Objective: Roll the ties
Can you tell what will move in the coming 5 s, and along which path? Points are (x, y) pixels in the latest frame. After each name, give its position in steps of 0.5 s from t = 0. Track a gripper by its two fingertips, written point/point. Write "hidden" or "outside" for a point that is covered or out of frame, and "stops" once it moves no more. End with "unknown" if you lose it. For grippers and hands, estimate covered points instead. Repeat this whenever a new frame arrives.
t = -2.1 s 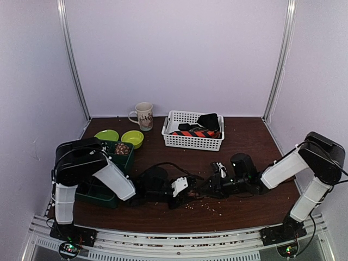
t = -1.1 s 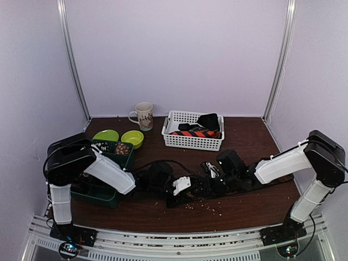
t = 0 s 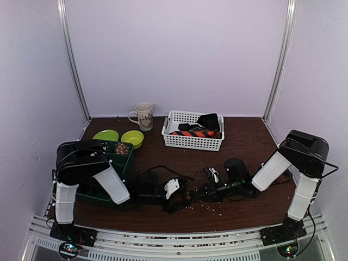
left gripper: (191, 184)/(191, 203) (192, 188)/(191, 198) (196, 189)/(193, 196) (195, 186)/(192, 198) (194, 183)/(193, 200) (197, 183)/(196, 199) (198, 187)/(196, 197) (195, 190)/(193, 198) (195, 190)/(193, 198) (194, 190)/(192, 198) (192, 184)/(193, 203)
right gripper: (195, 194)/(196, 197) (194, 191)/(196, 195) (190, 185)/(191, 192) (190, 187)/(192, 193) (194, 190)/(196, 194) (197, 190)/(198, 194) (195, 188)/(197, 193) (192, 184)/(195, 191) (193, 184)/(196, 191) (192, 186)/(194, 192) (196, 190)/(198, 193)

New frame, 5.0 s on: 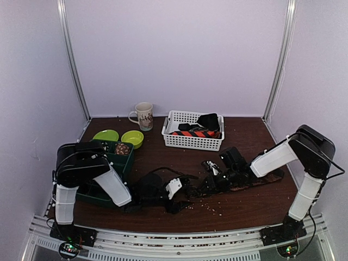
left gripper: (192, 183)/(193, 203) (199, 183)/(198, 196) (202, 186)/(200, 194) (202, 185)/(199, 195) (200, 181)/(197, 199) (205, 179)/(205, 198) (201, 187)/(200, 199) (200, 191)/(198, 199) (200, 190)/(197, 199) (199, 188)/(197, 201) (200, 184)/(198, 202)
right gripper: (196, 190)/(198, 194) (197, 187)/(199, 192) (198, 182)/(199, 189) (197, 183)/(199, 189) (201, 186)/(203, 190) (204, 188)/(206, 192) (205, 183)/(208, 188) (201, 183)/(204, 189) (196, 186)/(199, 193) (198, 189)/(200, 194) (203, 192)/(205, 195)

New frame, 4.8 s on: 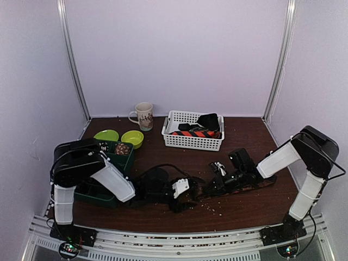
left gripper: (199, 184)/(197, 204) (201, 183)/(199, 199) (200, 186)/(198, 198) (197, 190)/(195, 198) (197, 190)/(195, 198) (197, 190)/(195, 198) (197, 189)/(196, 199) (198, 182)/(200, 199) (200, 177)/(203, 200) (206, 187)/(206, 201) (209, 194)/(207, 202)
right gripper: (201, 192)/(203, 196) (205, 190)/(207, 194) (210, 188)/(213, 192) (216, 185)/(221, 188) (215, 178)/(220, 182) (193, 184)/(197, 190) (195, 186)/(198, 192) (201, 188)/(204, 193) (207, 189)/(209, 193) (206, 186)/(210, 191) (206, 186)/(209, 192)

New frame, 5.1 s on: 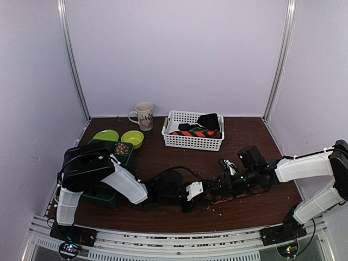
dark red patterned tie: (233, 191) (221, 181) (219, 181) (221, 185) (220, 185) (219, 184) (217, 184) (217, 184) (218, 185) (221, 189) (221, 190)
left gripper: (209, 194)/(207, 202) (200, 181)/(197, 191) (198, 182)/(195, 192) (198, 185)/(196, 194) (197, 183)/(195, 195) (194, 179)/(194, 196) (191, 174)/(193, 198) (196, 173)/(197, 196) (203, 176)/(203, 194) (203, 183)/(201, 195) (203, 185)/(200, 196)
right gripper: (206, 187)/(209, 194) (207, 175)/(211, 180) (202, 176)/(206, 182) (194, 180)/(197, 187) (195, 181)/(197, 187) (198, 183)/(200, 189) (200, 186)/(203, 190) (202, 186)/(205, 190) (202, 185)/(205, 189) (200, 182)/(203, 188) (198, 182)/(200, 189)

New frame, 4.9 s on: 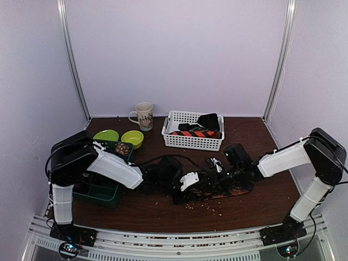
dark red patterned tie: (222, 190) (219, 189) (217, 188) (225, 190) (227, 191) (224, 191) (218, 189) (219, 189) (217, 191) (216, 191) (213, 192)
left gripper: (203, 186)/(200, 196) (202, 182)/(198, 199) (200, 178)/(200, 199) (208, 183)/(206, 196) (210, 185)/(207, 197) (206, 184)/(202, 204) (209, 178)/(209, 201) (214, 176)/(214, 196) (217, 186)/(214, 198) (217, 187)/(214, 198) (211, 186)/(208, 202)
right gripper: (198, 181)/(201, 188) (197, 185)/(200, 191) (201, 188)/(204, 192) (203, 182)/(207, 188) (204, 182)/(206, 188) (206, 186)/(209, 191) (214, 189)/(216, 192) (214, 188)/(217, 192) (211, 184)/(214, 191) stops

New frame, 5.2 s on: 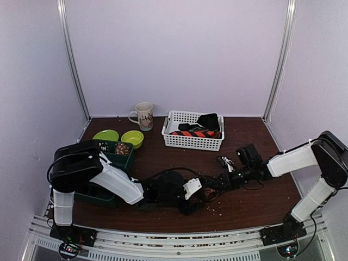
left gripper: (208, 185)/(205, 204) (213, 176)/(214, 198) (214, 180)/(213, 199) (215, 185)/(213, 200) (214, 188)/(211, 201) (212, 188)/(209, 200) (210, 188)/(207, 199) stops

